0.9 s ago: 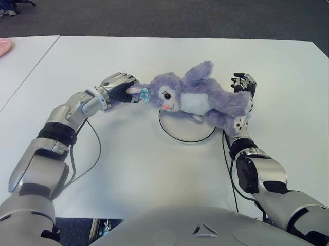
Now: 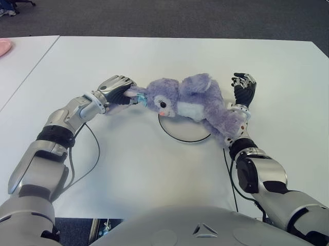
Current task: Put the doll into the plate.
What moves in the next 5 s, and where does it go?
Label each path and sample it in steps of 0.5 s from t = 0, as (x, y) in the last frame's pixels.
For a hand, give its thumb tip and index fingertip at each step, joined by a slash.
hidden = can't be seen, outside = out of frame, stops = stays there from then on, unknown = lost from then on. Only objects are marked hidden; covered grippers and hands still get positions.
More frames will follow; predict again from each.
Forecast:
purple plush bunny doll: (188, 104) (187, 104) (187, 105) (186, 106) (185, 106) (185, 107) (182, 111) stops
left robot hand: (139, 101)/(136, 85) (139, 101)/(140, 83) (140, 100)/(143, 81) (140, 100)/(146, 80) (140, 101)/(148, 80) (140, 102)/(149, 79) (132, 103)/(145, 83) (127, 103)/(141, 83) (118, 96)/(132, 77) (108, 80)/(112, 54) (107, 64)/(96, 34)

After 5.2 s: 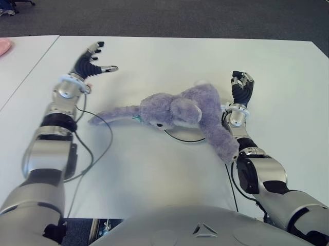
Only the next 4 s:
purple plush bunny doll: (181, 113) (181, 113) (183, 113) (186, 114) (189, 114) stops
left robot hand: (118, 68)/(104, 43) (134, 77)/(120, 63) (134, 76)/(120, 65) (131, 77)/(117, 68) (129, 76)/(116, 66) (128, 75)/(115, 66) (132, 78)/(116, 66) (135, 80)/(118, 67) (137, 81)/(120, 68)
right robot hand: (236, 79)/(233, 73) (236, 78)/(231, 73) (237, 79)/(230, 73) (240, 79)/(231, 74) (242, 81)/(233, 75) stops

